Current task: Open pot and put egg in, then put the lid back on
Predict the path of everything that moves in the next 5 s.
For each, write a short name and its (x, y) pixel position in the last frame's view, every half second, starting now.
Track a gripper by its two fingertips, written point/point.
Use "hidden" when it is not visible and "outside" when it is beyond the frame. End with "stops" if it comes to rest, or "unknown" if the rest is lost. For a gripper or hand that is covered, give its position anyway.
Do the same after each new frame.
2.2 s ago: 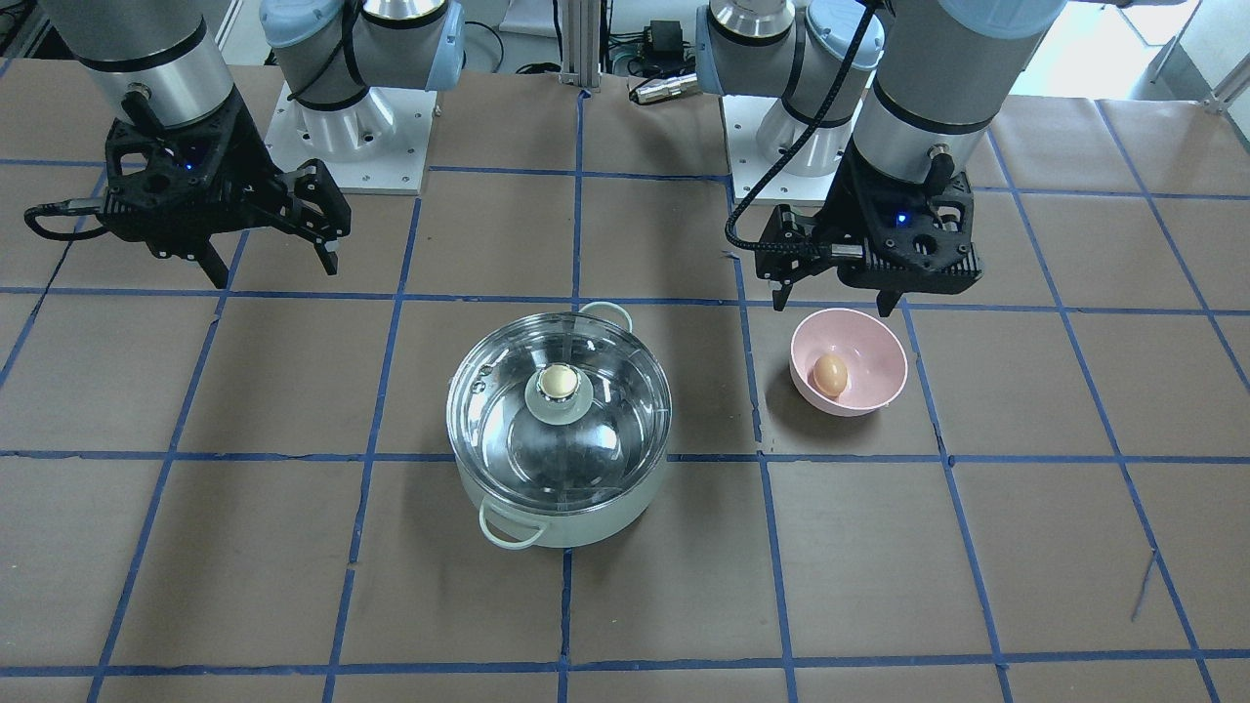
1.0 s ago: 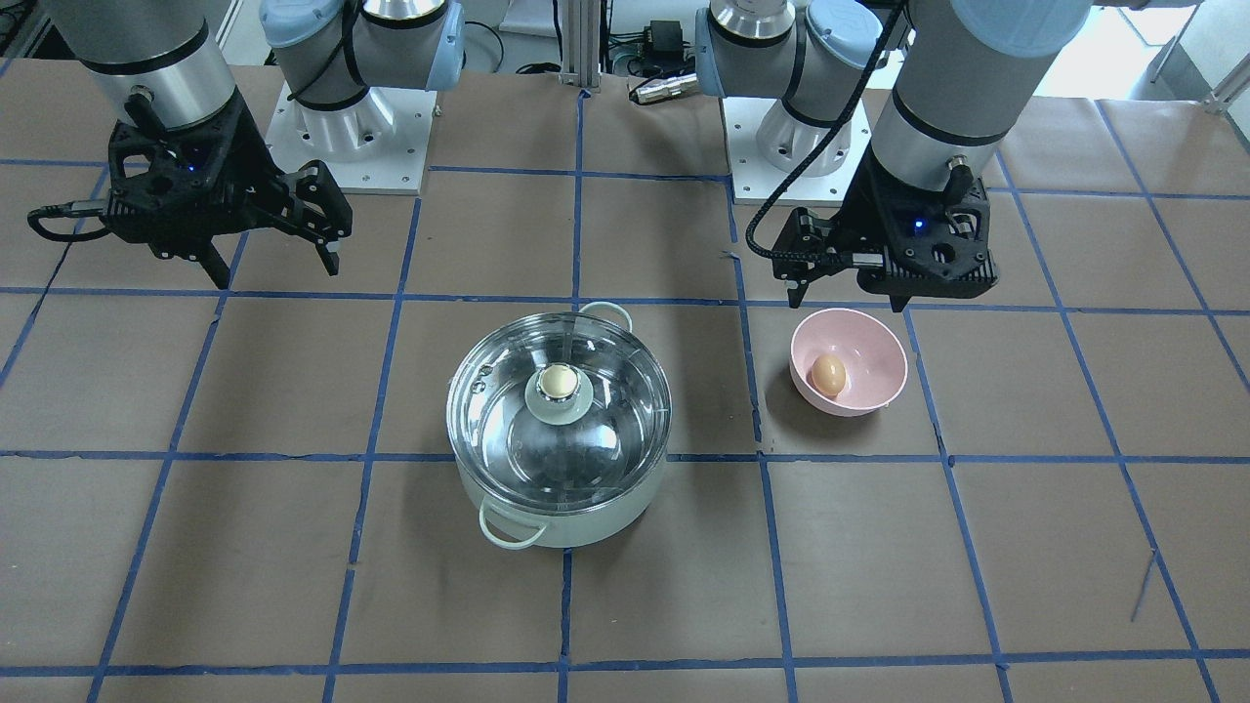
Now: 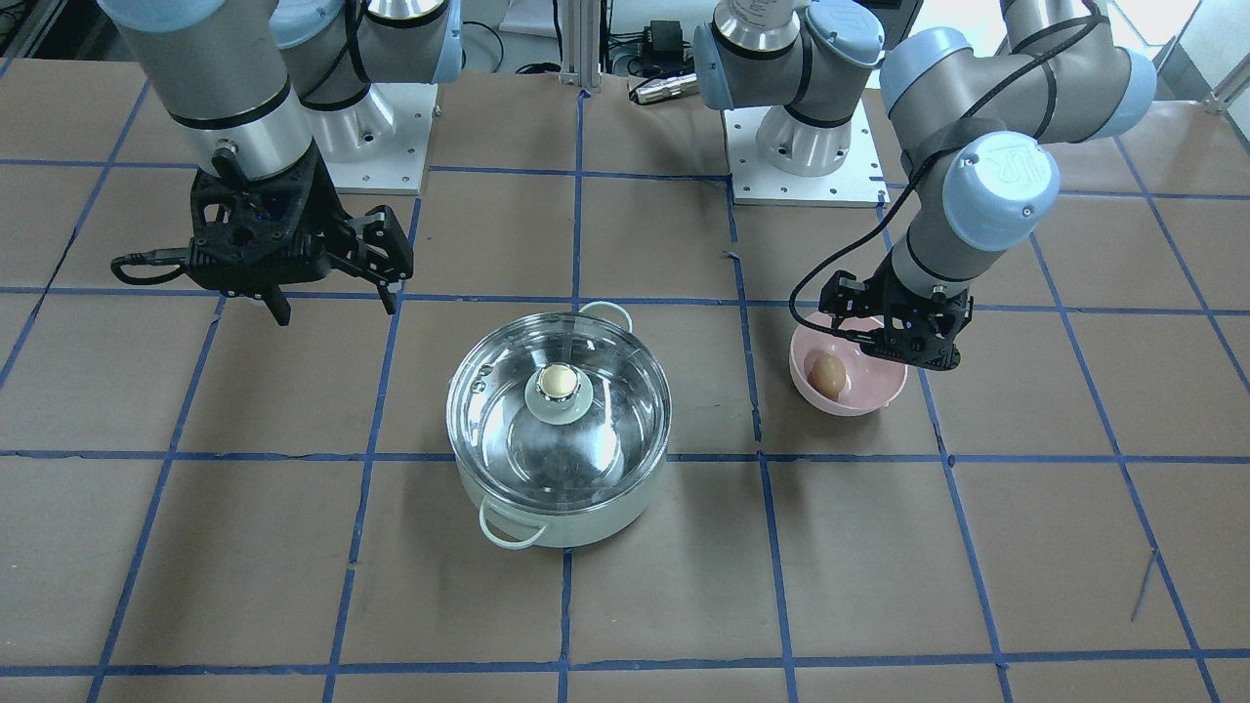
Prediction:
glass pot lid: (559, 410) (559, 410) (559, 410) (559, 410) (559, 410) (559, 409) (560, 409) (540, 403) (487, 389) (429, 371) (367, 348)
robot's left gripper: (908, 336)/(838, 322) (900, 354)/(834, 338) (878, 363)/(816, 345) (876, 364)/(814, 346) (884, 364)/(821, 346) (884, 365)/(823, 346) (883, 366)/(823, 347) (868, 370)/(809, 349) (867, 372)/(807, 352) (869, 383)/(810, 362) (871, 390)/(812, 370)
robot's right gripper: (388, 310)/(290, 319) (414, 330)/(317, 339) (484, 358)/(388, 364) (576, 400)/(484, 402) (610, 401)/(524, 401) (607, 397)/(524, 395) (600, 397)/(528, 393) (591, 401)/(537, 399) (539, 381)/(493, 380) (425, 342)/(375, 340) (312, 310)/(259, 310)

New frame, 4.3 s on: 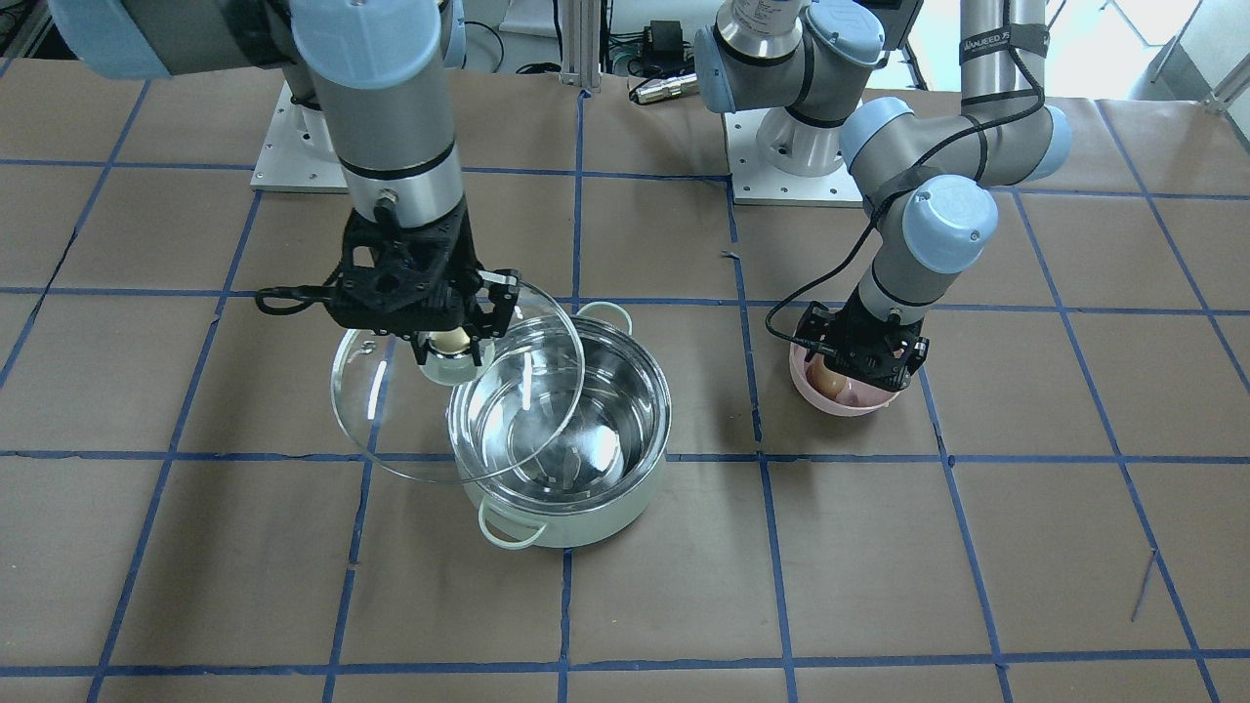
glass pot lid: (457, 381) (395, 358) (332, 336) (270, 313) (269, 312) (274, 310) stops
robot's left gripper: (870, 378)/(811, 357) (871, 388)/(812, 368) (869, 392)/(810, 372) (863, 395)/(805, 374) (861, 398)/(804, 377) (861, 401)/(804, 380) (860, 400)/(810, 383) (851, 398)/(820, 388) (852, 397)/(821, 387) (855, 395)/(823, 385) (852, 363)/(817, 355)
robot's right gripper: (479, 361)/(430, 359) (364, 323)/(312, 322) (281, 299)/(227, 300) (280, 294)/(226, 296) (281, 293)/(227, 295) (287, 292)/(234, 293) stops

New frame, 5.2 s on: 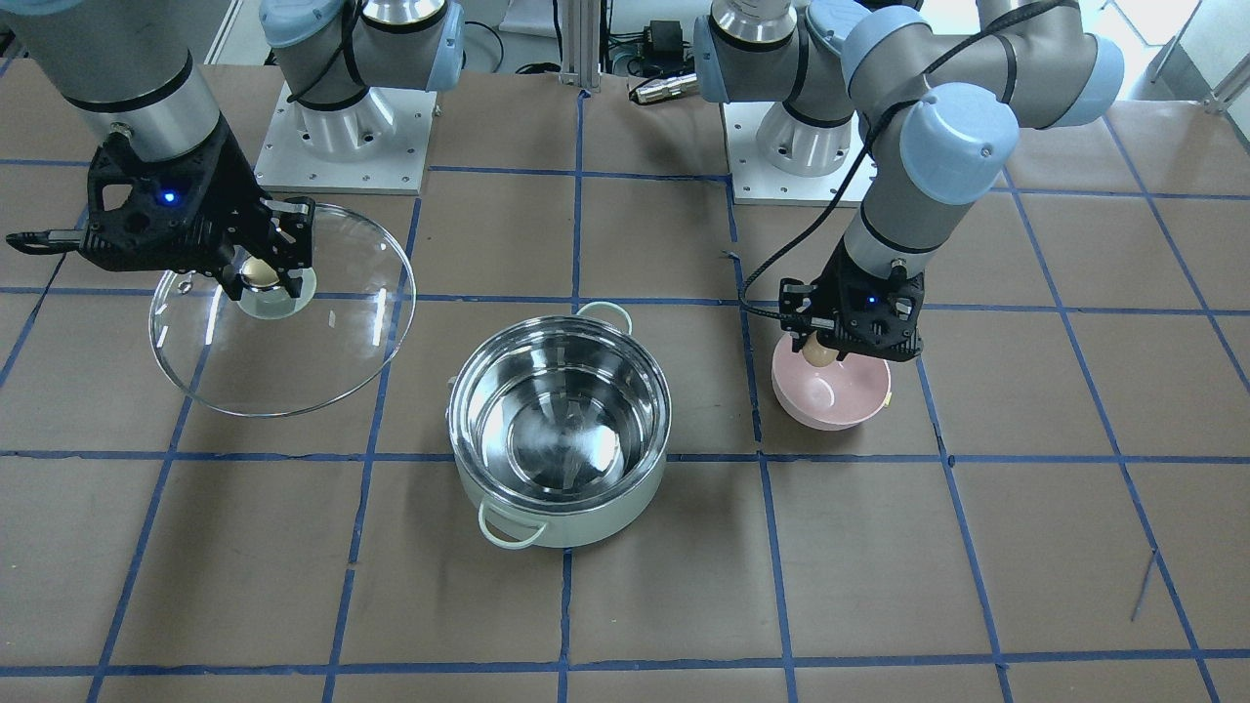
glass pot lid: (283, 309) (283, 309) (283, 309) (283, 309) (282, 310) (285, 312) (332, 331) (432, 369) (534, 396) (572, 392) (572, 403)
brown egg: (820, 348) (684, 382) (603, 425) (565, 461) (558, 453) (547, 439) (522, 423) (502, 419) stops
robot's left gripper: (836, 355)/(799, 348) (729, 378)/(686, 373) (596, 421)/(555, 417) (584, 439)/(547, 435) (584, 434)/(545, 429) (598, 415)/(536, 408) (655, 291)/(582, 282) (818, 245)/(733, 237) (867, 244)/(776, 236) stops
robot's right gripper: (294, 291)/(242, 293) (295, 291)/(243, 293) (295, 291)/(244, 293) (296, 292)/(244, 294) (294, 292)/(242, 295) (296, 292)/(245, 296) (329, 301)/(279, 302) (458, 353)/(410, 353) (560, 385)/(516, 383) (591, 391)/(548, 388) (592, 394)/(548, 393)

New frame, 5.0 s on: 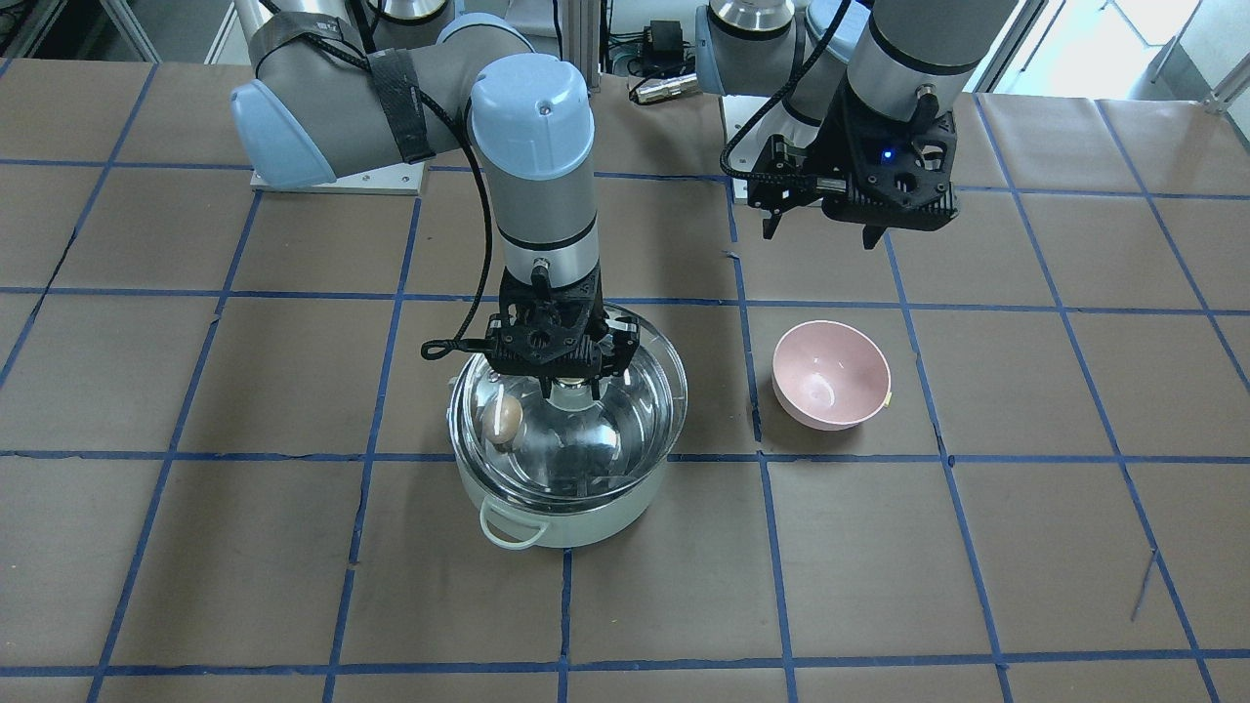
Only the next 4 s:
robot's right gripper: (592, 394)/(549, 392) (585, 397)/(541, 398) (582, 400)/(539, 401) (577, 406)/(535, 407) (580, 409)/(527, 410) (576, 406)/(487, 406) (409, 375)/(308, 375) (306, 301)/(202, 301) (314, 283)/(212, 284)

